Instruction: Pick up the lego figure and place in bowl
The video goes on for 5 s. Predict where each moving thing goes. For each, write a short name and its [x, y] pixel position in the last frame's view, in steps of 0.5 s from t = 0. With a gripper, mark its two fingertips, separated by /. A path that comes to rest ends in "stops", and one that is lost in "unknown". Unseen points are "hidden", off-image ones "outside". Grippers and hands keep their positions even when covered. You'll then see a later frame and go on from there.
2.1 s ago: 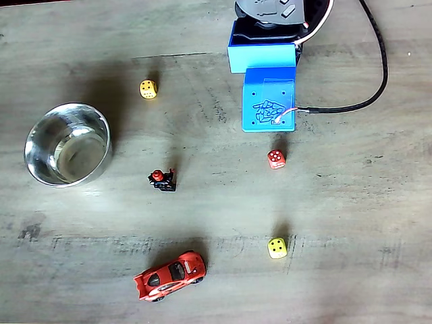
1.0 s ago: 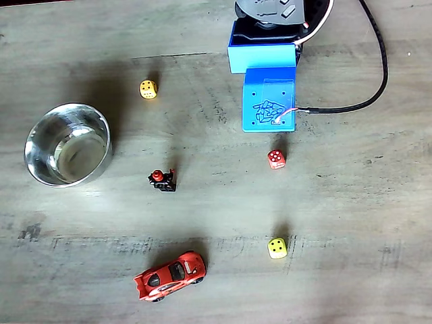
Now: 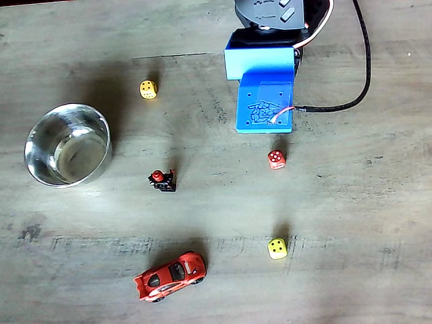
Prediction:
robot gripper: [262, 130]/[267, 130] [246, 145]/[251, 145] [216, 155]/[222, 155] [181, 169]/[187, 170] [143, 185]/[150, 186] [121, 187]/[127, 189] [117, 183]/[124, 185] [122, 165]/[134, 170] [131, 150]/[148, 158] [141, 144]/[159, 153] [149, 147]/[167, 156]

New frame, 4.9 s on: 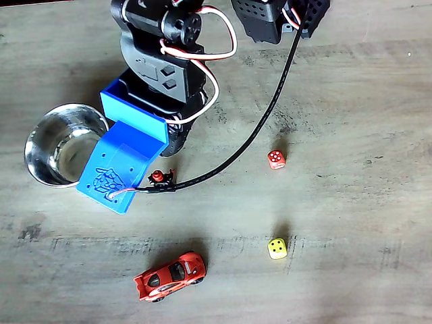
robot gripper: [149, 147]/[166, 156] [152, 146]/[169, 156] [146, 148]/[158, 164] [141, 147]/[148, 166] [133, 146]/[135, 166] [130, 146]/[132, 167] [136, 153]/[138, 178] [143, 161]/[145, 192] [148, 166]/[151, 201] [155, 167]/[158, 200] [159, 169]/[163, 203]

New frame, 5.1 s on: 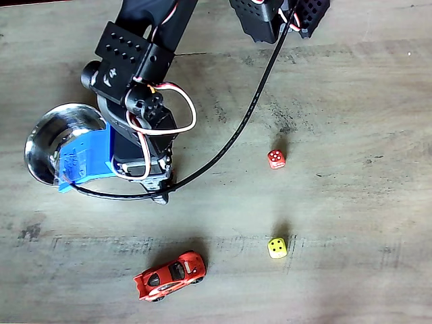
black and red lego figure: [163, 181] [162, 178] [162, 176] hidden [72, 124] [72, 128] [69, 132] [69, 140] [70, 160] stops
robot gripper: [160, 169]/[163, 203] [160, 169]/[163, 194] [160, 169]/[163, 185] [134, 158]/[135, 172] [84, 125]/[81, 140] [74, 122]/[70, 136] [69, 126]/[64, 144] [68, 125]/[58, 155] [67, 124]/[63, 144] [67, 125]/[65, 134] [80, 147]/[79, 154]

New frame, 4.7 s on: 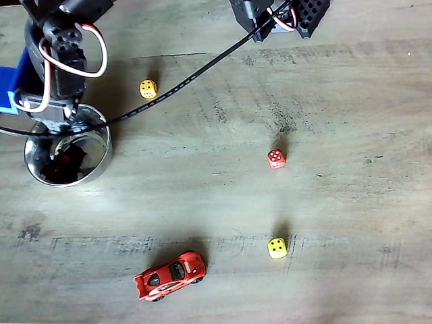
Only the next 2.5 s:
robot gripper: [68, 126]/[66, 133] [88, 161]/[88, 167] [133, 189]/[136, 193] [169, 169]/[173, 171] [205, 150]/[209, 150] [240, 130]/[246, 128]

